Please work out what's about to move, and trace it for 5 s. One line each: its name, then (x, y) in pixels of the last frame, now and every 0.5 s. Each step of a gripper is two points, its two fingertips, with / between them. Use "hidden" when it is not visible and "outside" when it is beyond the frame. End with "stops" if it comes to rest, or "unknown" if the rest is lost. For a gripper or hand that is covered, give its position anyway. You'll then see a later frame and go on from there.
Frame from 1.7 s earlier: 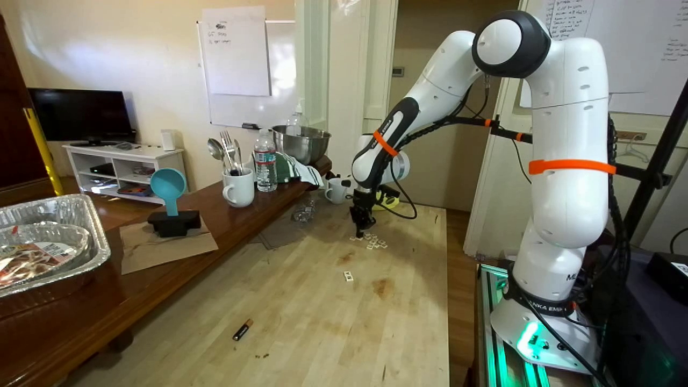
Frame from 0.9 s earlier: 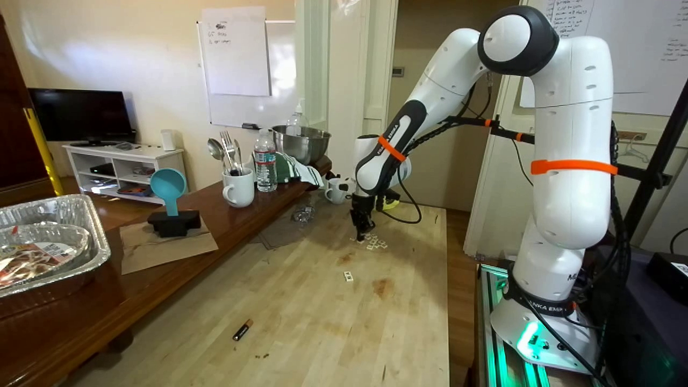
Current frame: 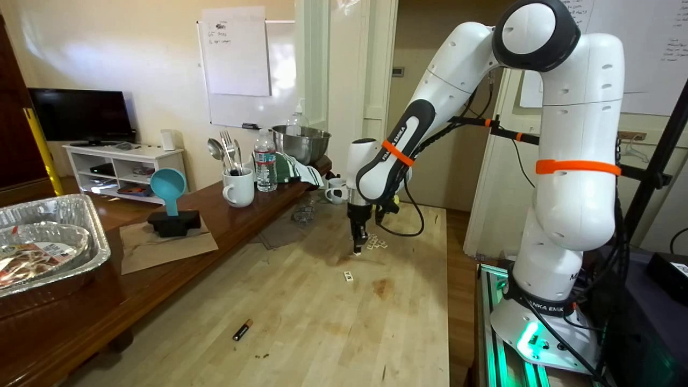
small white letter tile: (357, 254) (353, 260) (352, 264) (351, 266) (349, 268) stops
gripper: (357, 251)/(357, 251) (353, 257)/(353, 257) (352, 261)/(352, 261) (350, 263)/(350, 263) (349, 265)/(349, 265) stops

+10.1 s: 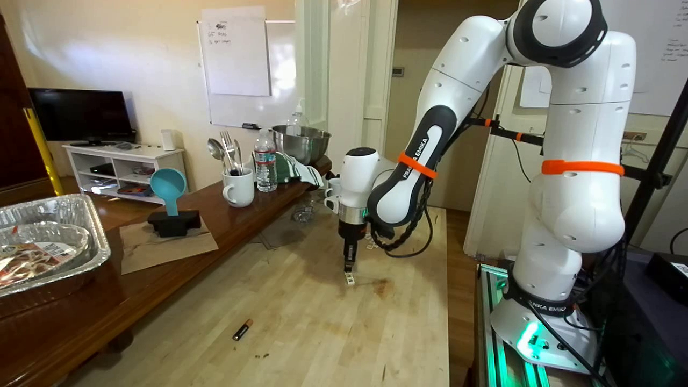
gripper: (348, 270)/(348, 270) (347, 270)/(347, 270) (348, 270)/(348, 271) (348, 271)/(348, 271) (348, 271)/(348, 271) (344, 269)/(344, 270) (350, 260)/(352, 272) (360, 249)/(367, 267) (366, 245)/(374, 262) stops

